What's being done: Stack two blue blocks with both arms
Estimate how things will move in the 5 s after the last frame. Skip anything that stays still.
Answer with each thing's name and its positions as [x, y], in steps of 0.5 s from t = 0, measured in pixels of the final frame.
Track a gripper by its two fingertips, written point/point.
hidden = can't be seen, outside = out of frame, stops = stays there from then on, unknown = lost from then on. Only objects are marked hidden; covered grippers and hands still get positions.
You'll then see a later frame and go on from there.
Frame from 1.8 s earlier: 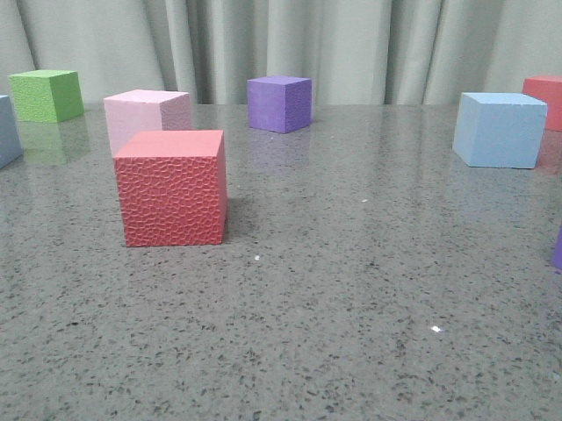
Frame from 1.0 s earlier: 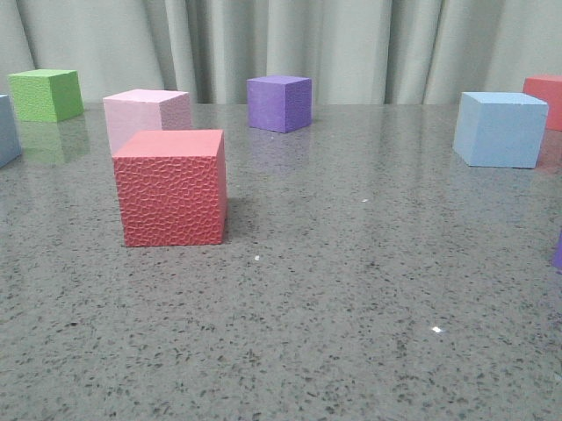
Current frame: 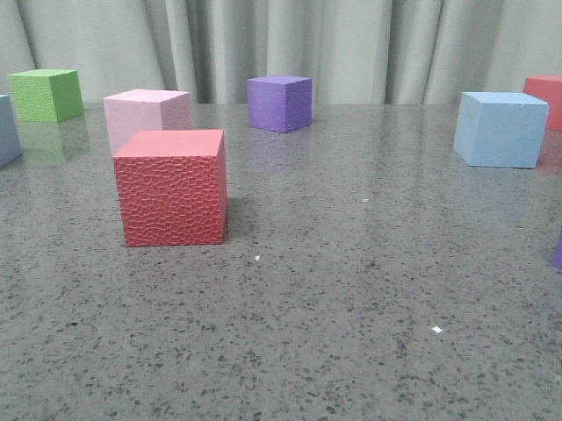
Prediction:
light blue foam block: [500, 129] [500, 129] [500, 129] [500, 129] [500, 129] [500, 129] [500, 129] [497, 129] [475, 111] [450, 88] [333, 102]
robot's right gripper: outside outside outside outside [486, 24]/outside [473, 88]/[545, 93] [455, 122]/[523, 129] [458, 123]/[520, 128] [463, 123]/[515, 128] [416, 81]/[466, 87] [280, 83]/[331, 92]

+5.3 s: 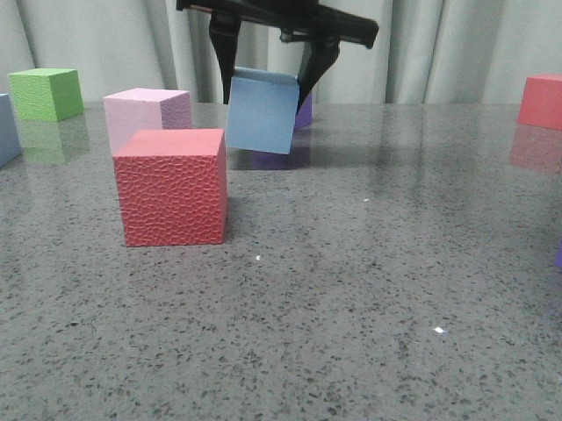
light blue foam block: [263, 111] [262, 120] [262, 122] [258, 131] stops
robot's right gripper: [237, 99]/[287, 110] [236, 111]/[285, 122] [236, 111]/[286, 122] [228, 98]/[283, 111] [242, 24]/[299, 40] outside outside outside outside outside outside

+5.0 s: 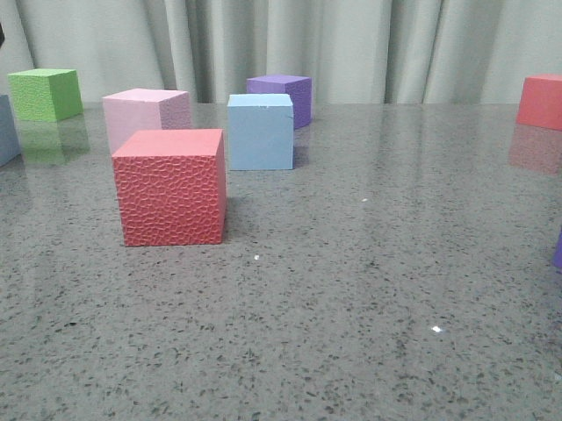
light blue foam block: [0, 133] [0, 133] [0, 133] [0, 131] [5, 107] [47, 20] [147, 11] [222, 26] [244, 41] [254, 42] [254, 51]
robot's left gripper: outside outside outside outside outside outside outside outside outside outside [222, 0]/outside

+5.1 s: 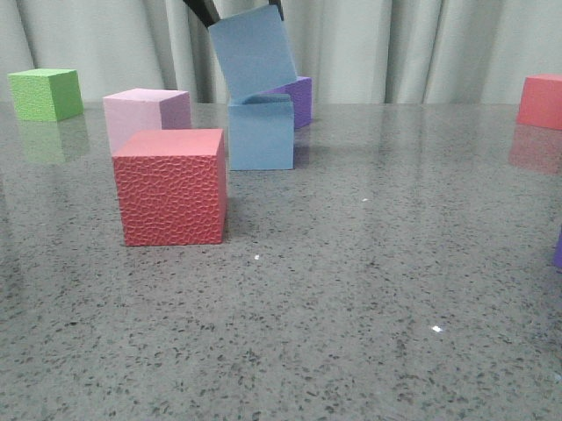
light blue foam block: [253, 54] [257, 63] [259, 68] stops
robot's left gripper: [222, 0]/outside [214, 3]/outside outside outside outside outside outside outside outside outside outside

